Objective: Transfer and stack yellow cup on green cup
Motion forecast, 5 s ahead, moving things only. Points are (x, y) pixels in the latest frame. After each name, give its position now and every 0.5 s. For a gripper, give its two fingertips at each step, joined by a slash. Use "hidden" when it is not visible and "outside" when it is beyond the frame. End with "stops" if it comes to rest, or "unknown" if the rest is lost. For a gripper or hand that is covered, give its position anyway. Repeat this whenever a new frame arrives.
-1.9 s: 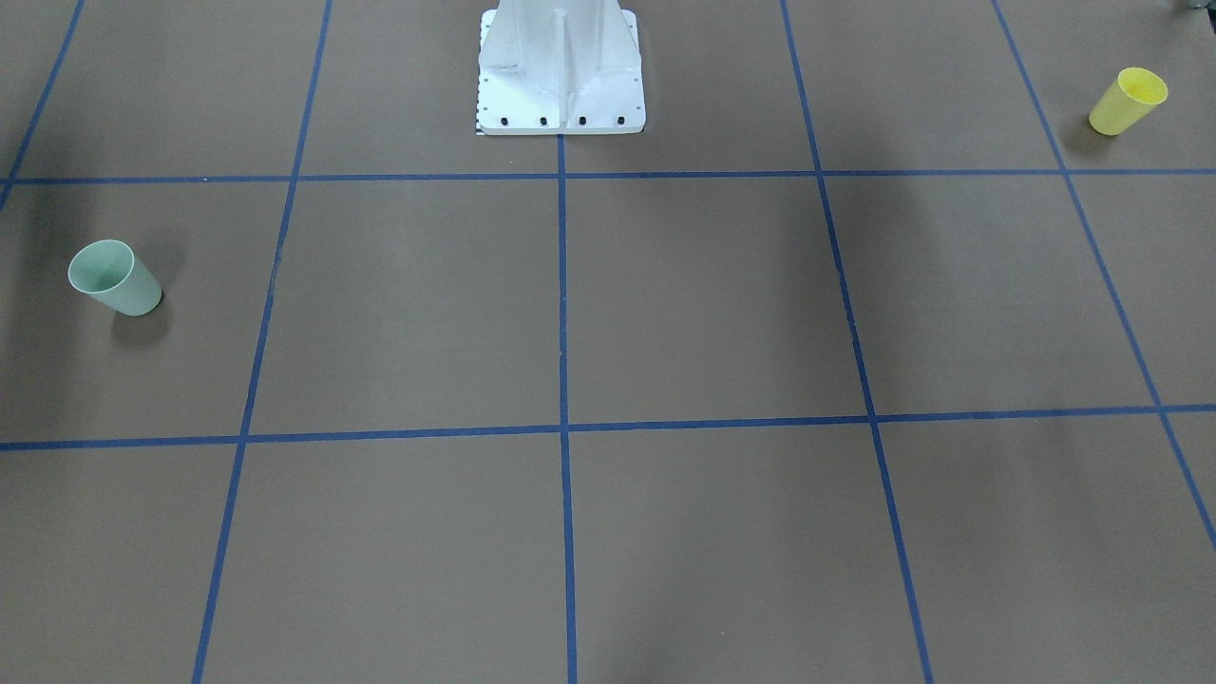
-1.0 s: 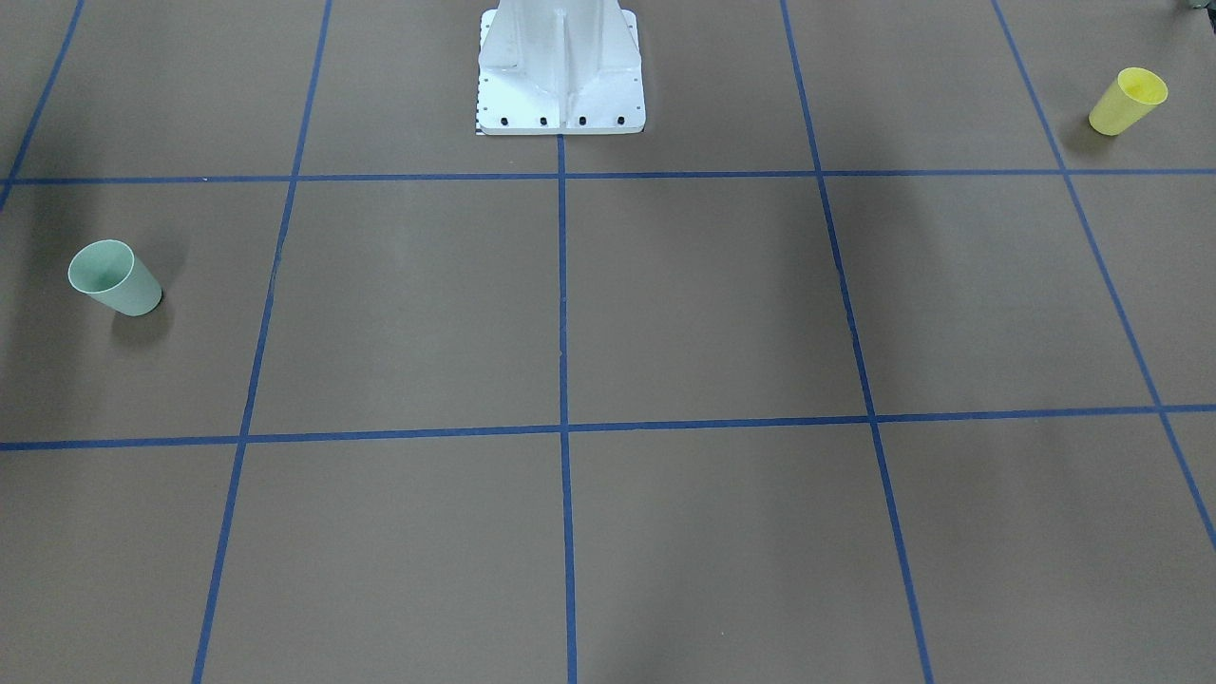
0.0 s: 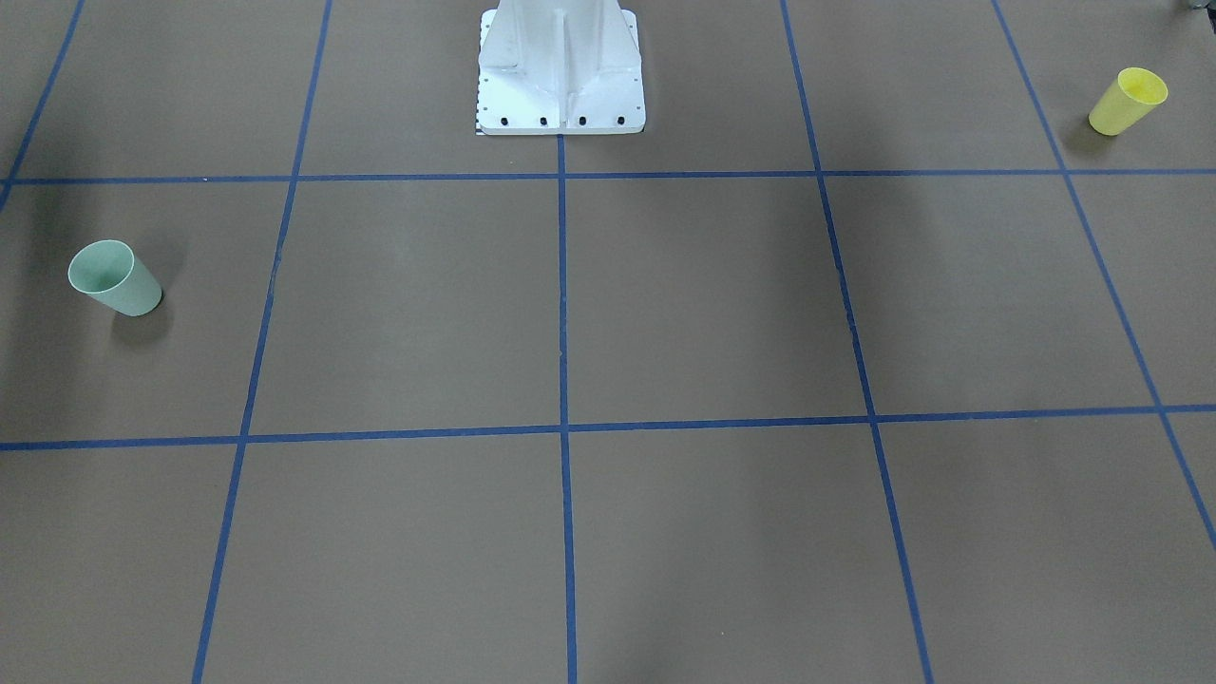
robot's left gripper: outside outside outside/(1203, 231) (1211, 218)/(1166, 252) outside/(1186, 239) (1192, 196)/(1182, 248) (1164, 146)/(1168, 202) (1118, 119)/(1136, 170) (1094, 109)/(1119, 155) (1098, 100)/(1128, 142) (1100, 92)/(1131, 133)

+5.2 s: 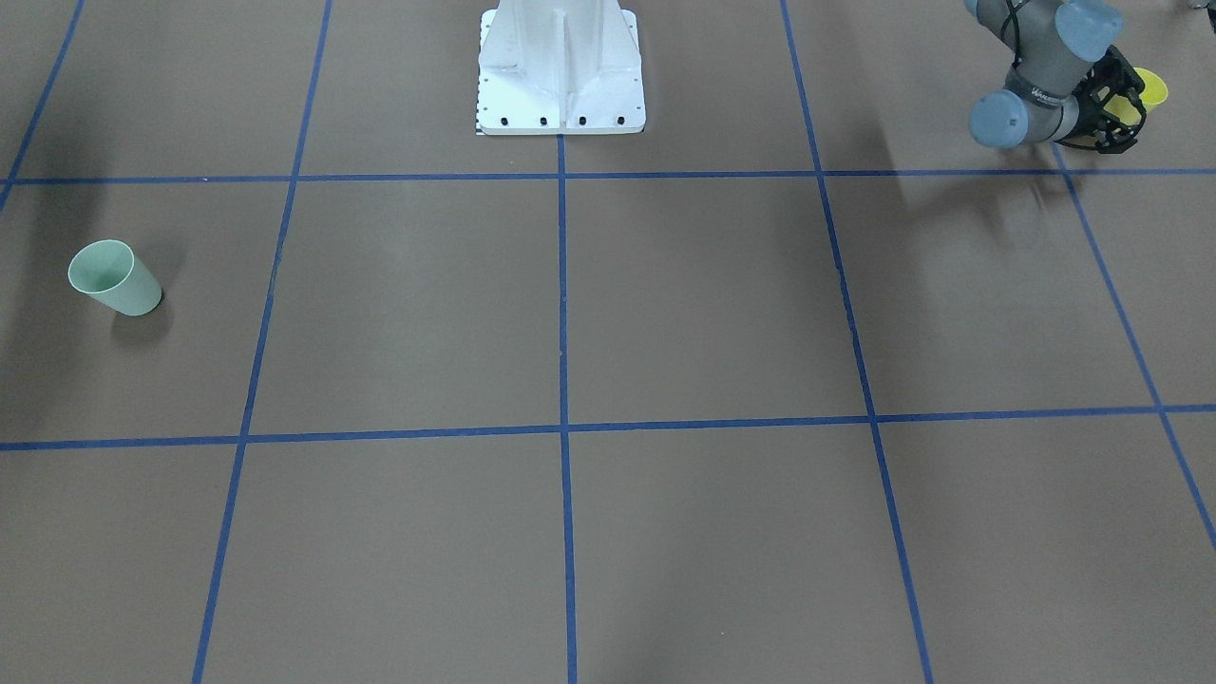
yellow cup: (1127, 101) (1127, 101) (1128, 99) (1130, 98) (1140, 105) (1161, 121) (1182, 137) (1171, 194) (1123, 296) (1022, 345) (879, 352)
robot's left gripper: (1101, 91)/(1131, 131) (1102, 88)/(1131, 129) (1105, 89)/(1133, 129) (1105, 90)/(1129, 125) (1122, 83)/(1143, 113) (1152, 57)/(1170, 91) (1188, 91)/(1193, 131) (1173, 203)/(1161, 246) (1140, 303)/(1108, 348) (1038, 353)/(987, 389) (878, 385)/(811, 387)

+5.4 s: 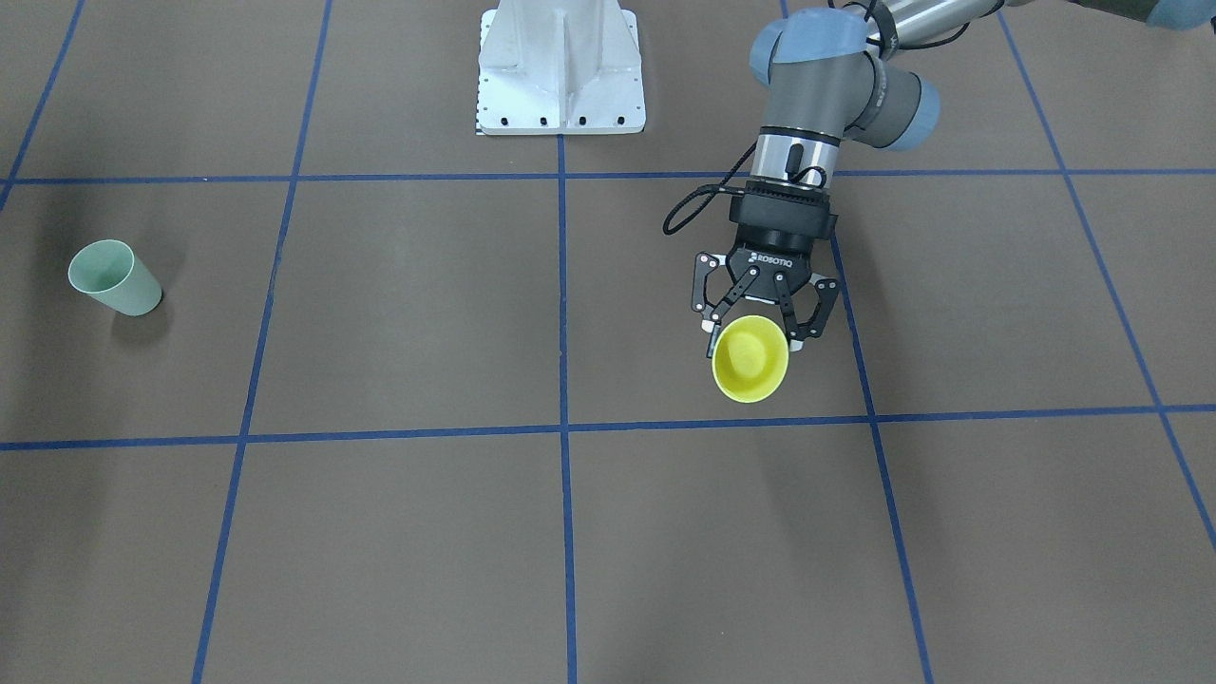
yellow cup: (751, 357) (708, 343) (667, 328) (644, 300) (621, 272) (602, 251) (592, 241) (581, 231) (569, 222) (557, 213) (553, 208)
robot's left gripper: (752, 374)/(693, 356) (709, 366)/(653, 343) (687, 350)/(641, 319) (650, 315)/(618, 274) (633, 294)/(605, 251) (619, 282)/(592, 238) (606, 270)/(580, 226) (602, 266)/(576, 222) (587, 256)/(563, 211) (575, 249)/(551, 204) (571, 246)/(548, 201)
robot's right gripper: outside (47, 316)/outside (99, 318)/(24, 338) (240, 299)/(159, 331) (369, 261)/(293, 300) (453, 222)/(380, 263) (512, 225)/(442, 263) (538, 232)/(468, 267) (550, 226)/(484, 253) (552, 211)/(491, 235) (550, 202)/(496, 224)

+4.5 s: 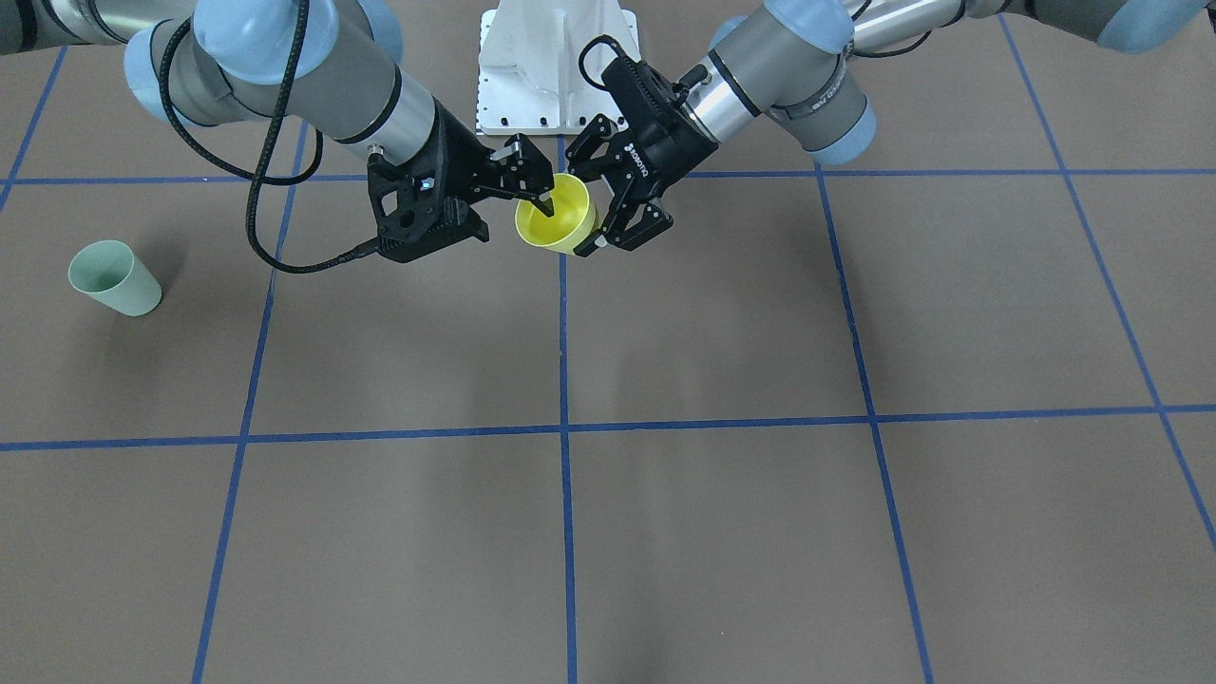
yellow cup: (557, 213) (553, 208) (550, 204) (545, 199) (518, 183) (483, 163) (357, 187) (211, 220) (102, 251) (76, 237) (80, 236)
robot's left gripper: (575, 249)/(551, 204) (571, 247)/(548, 201) (567, 242)/(544, 196) (560, 235)/(538, 188) (539, 214)/(517, 166) (537, 217)/(513, 167) (543, 226)/(514, 171) (570, 251)/(529, 192) (624, 316)/(577, 268) (695, 386)/(642, 350) (751, 405)/(681, 366)
robot's right gripper: (552, 211)/(491, 236) (550, 202)/(496, 224) (546, 202)/(504, 220) (529, 206)/(521, 209) (523, 201)/(515, 205) (477, 186)/(473, 188) (404, 192)/(400, 193) (218, 236)/(215, 236) (98, 268)/(95, 267) (72, 251)/(68, 251) (80, 242)/(76, 242)

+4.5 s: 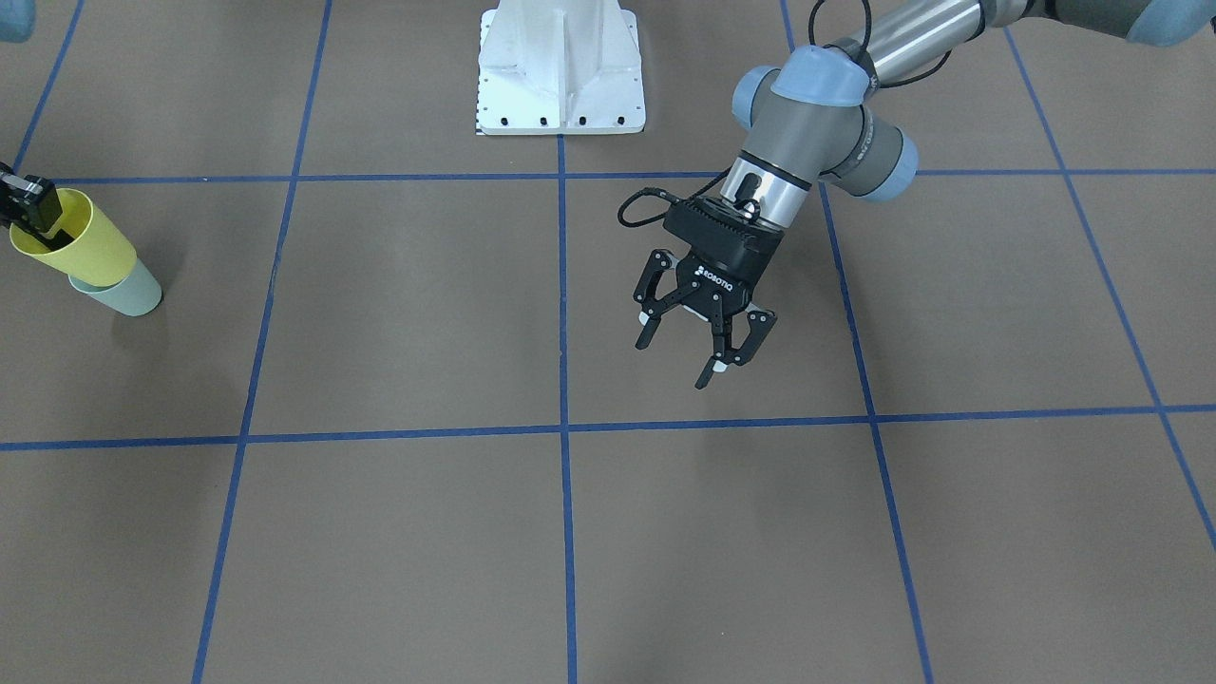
yellow cup: (76, 237) (80, 236) (85, 234) (83, 237) (80, 241) (83, 247) (85, 253) (96, 263) (104, 270) stops
robot's left gripper: (695, 386)/(641, 349) (750, 405)/(681, 366) (763, 406)/(693, 370) (761, 404)/(691, 368) (759, 402)/(690, 365) (758, 401)/(689, 363) (757, 401)/(688, 363) (757, 399)/(687, 362) (819, 410)/(747, 374) (1045, 430)/(963, 404) (1191, 389)/(1115, 366)
robot's right gripper: (72, 251)/(68, 251) (80, 242)/(76, 242) (80, 245)/(76, 244) (73, 244)/(69, 244) (70, 250)/(66, 249) (69, 253)/(65, 252) (68, 255)/(64, 254) (80, 257)/(54, 253) (86, 250)/(17, 241) (24, 259)/outside outside

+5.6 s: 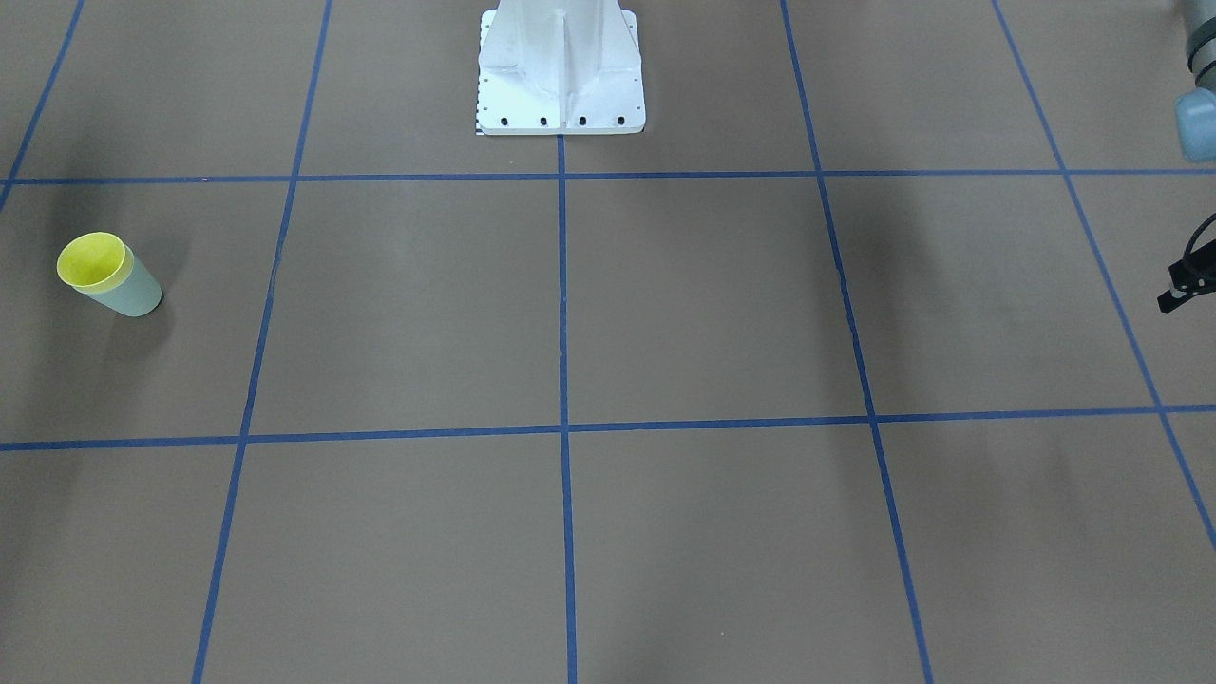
robot's left gripper: outside/(1159, 311) outside/(1154, 290) outside/(1152, 254) outside/(1162, 271) outside/(1161, 277) outside/(1194, 270) outside/(1209, 273) stops

